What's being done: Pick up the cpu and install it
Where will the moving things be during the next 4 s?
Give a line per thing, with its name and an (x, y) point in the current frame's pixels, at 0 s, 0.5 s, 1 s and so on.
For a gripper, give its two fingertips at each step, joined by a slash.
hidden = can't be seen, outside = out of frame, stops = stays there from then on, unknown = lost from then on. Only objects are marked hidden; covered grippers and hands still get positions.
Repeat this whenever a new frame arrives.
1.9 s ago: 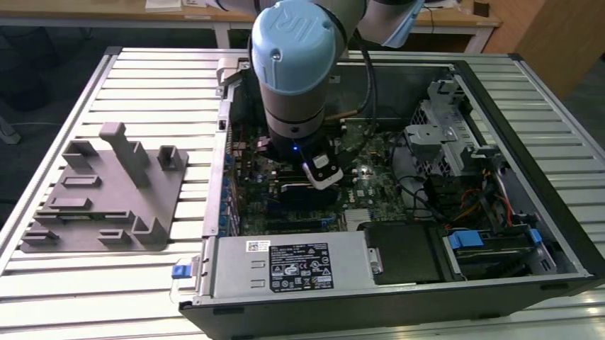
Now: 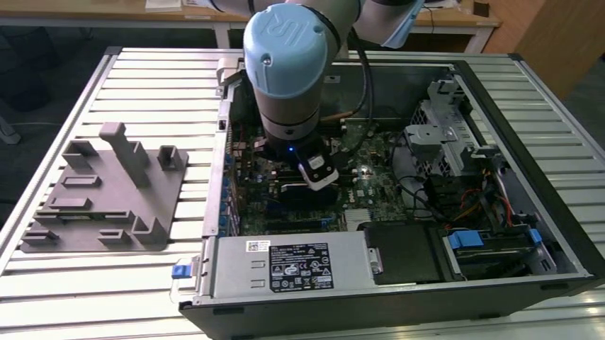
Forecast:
gripper: (294, 164)/(294, 164) (294, 160)/(294, 160) (294, 156)/(294, 156) (295, 158)/(295, 158) (298, 162)/(297, 162) (301, 162)/(301, 162) (304, 158)/(304, 158) (308, 153)/(308, 153) (314, 151)/(313, 151)

